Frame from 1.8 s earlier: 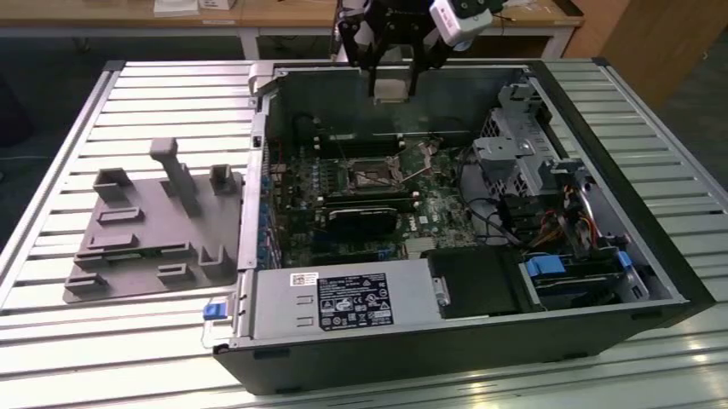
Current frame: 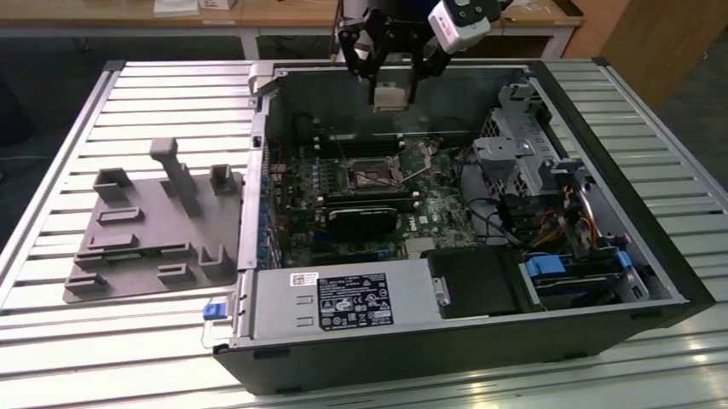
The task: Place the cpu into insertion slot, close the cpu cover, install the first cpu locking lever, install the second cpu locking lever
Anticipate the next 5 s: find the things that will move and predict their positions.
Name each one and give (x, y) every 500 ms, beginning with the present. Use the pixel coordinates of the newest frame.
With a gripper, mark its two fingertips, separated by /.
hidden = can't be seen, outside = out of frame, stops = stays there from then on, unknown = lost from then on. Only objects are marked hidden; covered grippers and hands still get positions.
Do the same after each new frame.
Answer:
silver square CPU: (390, 99) (389, 103) (389, 106) (388, 111) (388, 116) (388, 121) (387, 125) (386, 128) (386, 131) stops
gripper: (405, 110)/(373, 110) (404, 114)/(372, 114) (404, 118)/(372, 119) (403, 123)/(372, 123) (403, 127)/(372, 128) (402, 131)/(371, 132) (401, 135)/(371, 136) (401, 137)/(371, 138) (400, 139)/(370, 140) stops

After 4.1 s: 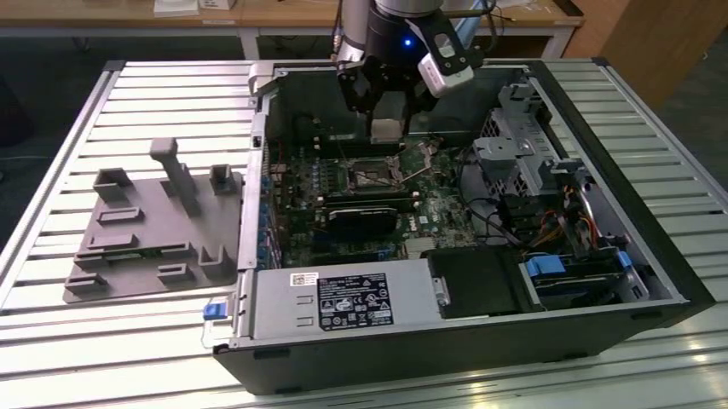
gripper: (400, 140)/(370, 140) (399, 141)/(370, 142) (399, 143)/(370, 144) (399, 146)/(370, 144) (399, 148)/(370, 145) (399, 150)/(371, 145) (399, 152)/(371, 146) (399, 154)/(371, 146) stops

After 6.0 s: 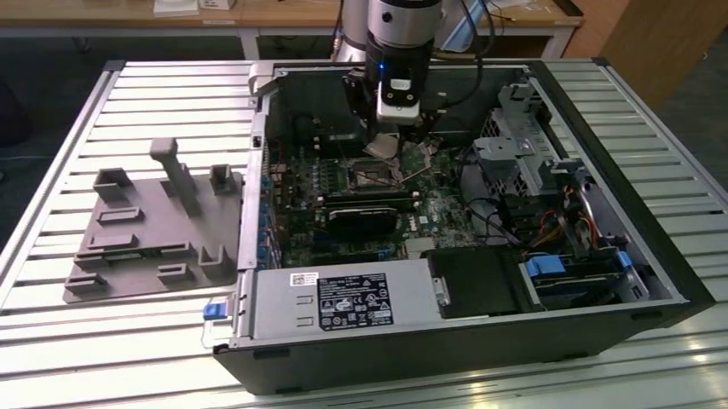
gripper: (398, 161)/(374, 148) (398, 162)/(374, 149) (398, 163)/(375, 149) (397, 164)/(375, 150) (397, 166)/(376, 150) (396, 168)/(377, 151) (395, 169)/(378, 152) (395, 171)/(379, 152) stops

